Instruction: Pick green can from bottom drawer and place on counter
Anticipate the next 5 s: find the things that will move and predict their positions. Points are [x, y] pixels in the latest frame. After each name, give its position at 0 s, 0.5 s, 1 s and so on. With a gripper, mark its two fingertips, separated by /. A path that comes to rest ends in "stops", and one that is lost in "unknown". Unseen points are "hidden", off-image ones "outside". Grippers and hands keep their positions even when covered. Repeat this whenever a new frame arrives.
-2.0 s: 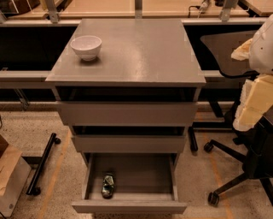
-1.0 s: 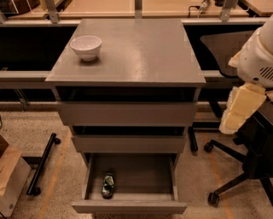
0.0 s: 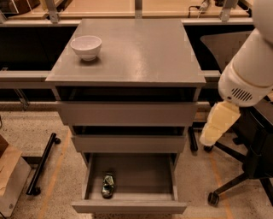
robot gripper: [205, 142]/[223, 87] [179, 150]/[200, 104] [162, 154]/[184, 116] [152, 157]/[174, 124] [144, 159]/[166, 129] [136, 161]/[158, 135] [124, 163]/[146, 142] [122, 164]/[144, 144] [117, 166]/[139, 149] [109, 162]/[133, 151] [104, 160]/[128, 154]

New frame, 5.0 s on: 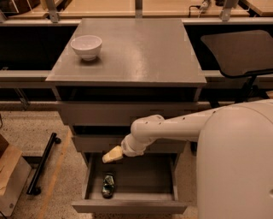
robot gripper: [104, 160]/[128, 154] [103, 162]/[127, 157] [102, 166]/[125, 161] [101, 169]/[123, 164] [100, 170]/[122, 166] [100, 172]/[122, 169] [100, 174]/[123, 172] [99, 176]/[122, 175] [99, 176]/[122, 177] [98, 177]/[121, 178] [95, 180]/[118, 182]

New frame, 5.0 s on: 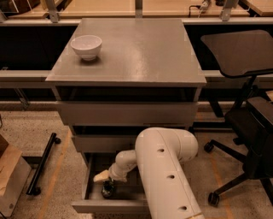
green can: [108, 185] [108, 185] [108, 185] [107, 185] [106, 185] [105, 186] [105, 184] [106, 184] [107, 185] [109, 177] [112, 169]
robot gripper: [95, 180]/[118, 182] [94, 181]/[117, 184] [96, 182]/[116, 185] [97, 183]/[115, 186] [99, 184]/[111, 187] [99, 184]/[110, 187] [99, 183]/[110, 186] [101, 183]/[112, 186] [101, 185]/[113, 188] [104, 176]/[115, 180] [107, 168]/[118, 172]

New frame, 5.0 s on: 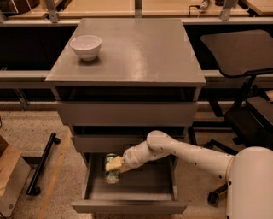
green can: [112, 169] [113, 156] [112, 157] [110, 153] [108, 150] [105, 141] [105, 137] [112, 119] [123, 94] [131, 74] [135, 73]
robot gripper: [107, 168]/[118, 172] [108, 155]/[120, 159] [107, 156]/[119, 160] [104, 153]/[117, 156] [101, 151]/[114, 153] [96, 144]/[111, 144] [96, 139]/[111, 140] [104, 122]/[119, 123] [114, 98]/[130, 98] [121, 78]/[138, 78] [126, 77]/[143, 77]

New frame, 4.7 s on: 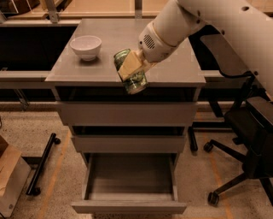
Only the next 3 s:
green can: [131, 71] [138, 73] [149, 66] [159, 57] [163, 52] [162, 50] [154, 54]
robot gripper: [121, 76]/[138, 76] [128, 77]/[145, 78] [140, 70]/[156, 71] [150, 61]/[166, 61] [155, 57]/[169, 57] [155, 54]/[169, 54] [146, 56]/[161, 54]

